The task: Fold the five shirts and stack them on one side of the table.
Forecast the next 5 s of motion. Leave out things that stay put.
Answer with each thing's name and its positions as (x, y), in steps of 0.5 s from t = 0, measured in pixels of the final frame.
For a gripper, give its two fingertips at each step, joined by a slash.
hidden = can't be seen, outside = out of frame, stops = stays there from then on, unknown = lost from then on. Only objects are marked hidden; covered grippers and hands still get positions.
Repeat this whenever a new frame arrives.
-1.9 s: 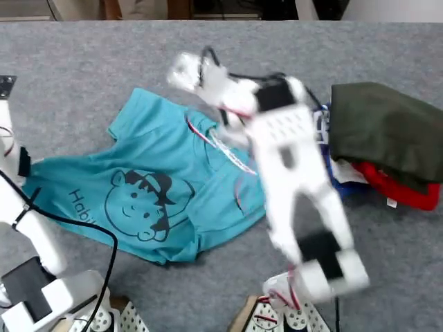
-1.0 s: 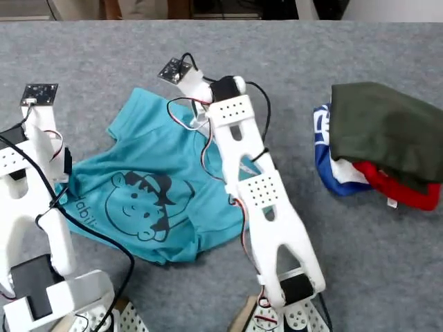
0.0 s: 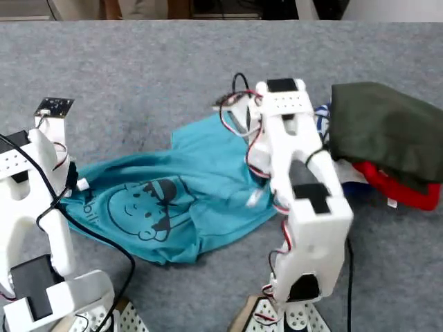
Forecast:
turquoise printed T-shirt: (180, 193) (179, 194) (179, 195) (179, 195) (179, 195) (179, 194) (174, 163) (186, 144) (195, 154) (202, 161) (185, 151)
left gripper: (70, 194)/(75, 192) (71, 196)/(76, 194) (72, 196)/(77, 194) (72, 196)/(77, 194) (72, 196)/(77, 194) (72, 196)/(77, 194) (62, 175)/(66, 173) (0, 147)/(3, 147) (0, 185)/(2, 187) (0, 195)/(4, 194) (0, 174)/(3, 174)
right gripper: (260, 183)/(266, 180) (250, 166)/(267, 158) (234, 141)/(255, 130) (223, 134)/(242, 124) (223, 136)/(236, 129) (224, 131)/(230, 129) (226, 51)/(233, 48) (285, 28)/(302, 22) (347, 52)/(370, 48) (358, 42)/(384, 37) (314, 0)/(331, 0)

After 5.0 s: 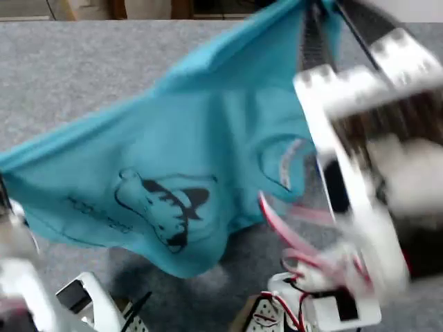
turquoise printed T-shirt: (185, 151) (134, 126) (136, 129) (137, 136) (129, 145) (143, 160) (150, 165) (152, 169) (135, 129) (165, 141) (179, 141)
left gripper: (0, 174)/(3, 174) (0, 89)/(3, 87) (16, 90)/(20, 88) (26, 96)/(31, 94) outside (28, 134)/(33, 132) (42, 162)/(47, 160) (46, 176)/(51, 174) outside outside outside
right gripper: (314, 0)/(331, 0) (223, 0)/(230, 0) (205, 3)/(211, 0) (208, 17)/(213, 14) (201, 65)/(206, 61) (216, 85)/(221, 80) (218, 89)/(223, 84) (221, 101)/(226, 96) (198, 0)/(206, 0) (294, 8)/(316, 4) (350, 0)/(379, 0)

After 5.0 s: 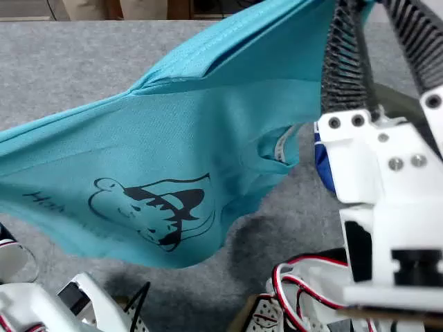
turquoise printed T-shirt: (179, 141) (221, 158) (173, 160) (139, 136) (138, 132) (141, 148) (147, 147) (148, 148) (149, 149) (156, 158) (161, 167)
left gripper: outside (0, 228)/(2, 227) outside (1, 102)/(6, 100) (5, 105)/(10, 103) (11, 109)/(16, 107) (50, 131)/(55, 129) (66, 154)/(71, 151) (67, 157)/(72, 154) (70, 163)/(75, 161) (74, 169)/(79, 167)
right gripper: (350, 0)/(379, 0) (400, 39)/(430, 35) (319, 16)/(338, 14) (234, 0)/(244, 0) (213, 13)/(224, 9) (221, 36)/(238, 24) (209, 77)/(228, 64) (201, 123)/(220, 111) (211, 141)/(221, 135) (243, 169)/(248, 166) (265, 189)/(274, 184)

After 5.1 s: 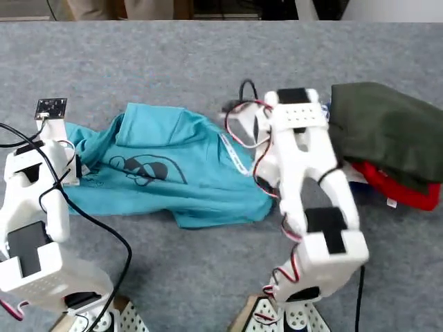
turquoise printed T-shirt: (162, 169) (162, 169) (162, 169) (164, 172) (165, 179) (166, 180) (167, 178) (167, 179) (166, 183) stops
right gripper: (269, 192)/(278, 187) (201, 129)/(222, 116) (208, 137)/(221, 129) (224, 152)/(231, 148) (242, 170)/(248, 167) (213, 156)/(226, 146) (183, 146)/(199, 134) (193, 154)/(202, 147) (210, 179)/(216, 175) (201, 176)/(214, 166) (182, 160)/(200, 146)

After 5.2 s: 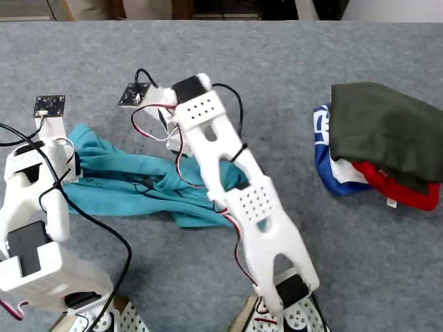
turquoise printed T-shirt: (165, 185) (165, 185) (165, 185) (165, 185) (165, 185) (165, 185) (165, 185) (166, 184) (165, 169) (161, 155) (156, 142)
left gripper: (74, 169)/(79, 167) (74, 169)/(79, 167) (74, 169)/(79, 167) (74, 169)/(79, 167) (74, 169)/(79, 167) (74, 169)/(79, 167) (74, 169)/(79, 167) (74, 169)/(79, 167) (60, 150)/(65, 147) (32, 137)/(35, 135) (0, 128)/(3, 127)
right gripper: (176, 156)/(194, 143) (181, 164)/(197, 153) (188, 169)/(197, 163) (190, 160)/(201, 152) (190, 149)/(207, 138) (183, 165)/(198, 154) (191, 166)/(197, 162) (195, 150)/(201, 146) (189, 105)/(194, 101) (215, 64)/(223, 60) (250, 26)/(261, 23)

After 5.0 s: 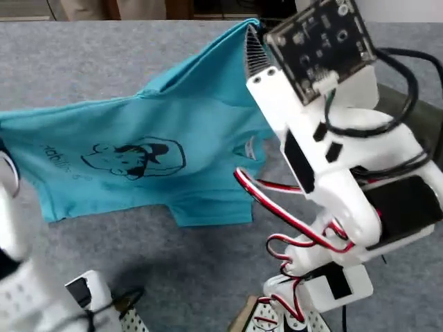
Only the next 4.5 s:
turquoise printed T-shirt: (156, 142) (168, 150) (176, 155) (180, 138) (194, 149) (187, 171) (156, 153) (143, 136) (145, 138) (152, 156)
left gripper: (0, 128)/(3, 127) (0, 149)/(2, 148) outside outside outside outside (0, 129)/(3, 127) (6, 98)/(10, 96) (20, 102)/(25, 101) (37, 134)/(42, 133)
right gripper: (250, 26)/(261, 23) (271, 16)/(285, 14) (321, 0)/(343, 0) (347, 0)/(381, 0) (357, 0)/(383, 0) (348, 0)/(374, 0) (236, 0)/(252, 0) (188, 1)/(197, 0) (186, 15)/(192, 12) (204, 48)/(209, 44)

